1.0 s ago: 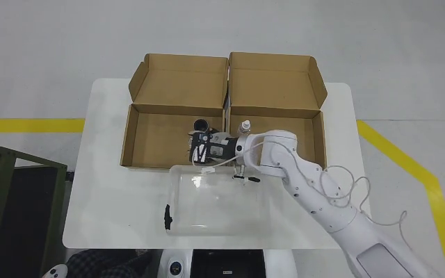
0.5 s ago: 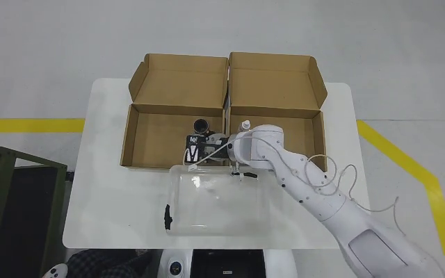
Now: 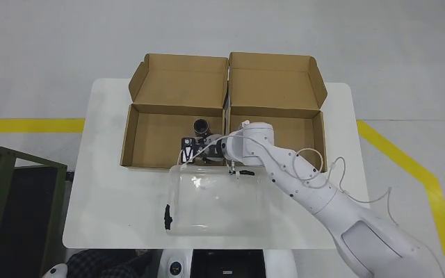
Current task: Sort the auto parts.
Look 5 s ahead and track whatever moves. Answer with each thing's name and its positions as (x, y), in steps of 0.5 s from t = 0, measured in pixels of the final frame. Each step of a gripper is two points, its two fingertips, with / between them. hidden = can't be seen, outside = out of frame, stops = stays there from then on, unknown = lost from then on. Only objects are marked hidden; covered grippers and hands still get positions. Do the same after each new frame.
robot's right gripper: (194, 155)/(194, 143) (196, 157)/(196, 146) (195, 155)/(195, 140) (187, 149)/(188, 132) (195, 148)/(198, 128) (225, 151)/(233, 129) (272, 153)/(290, 130) (294, 172)/(330, 135) (315, 178)/(354, 145) stops

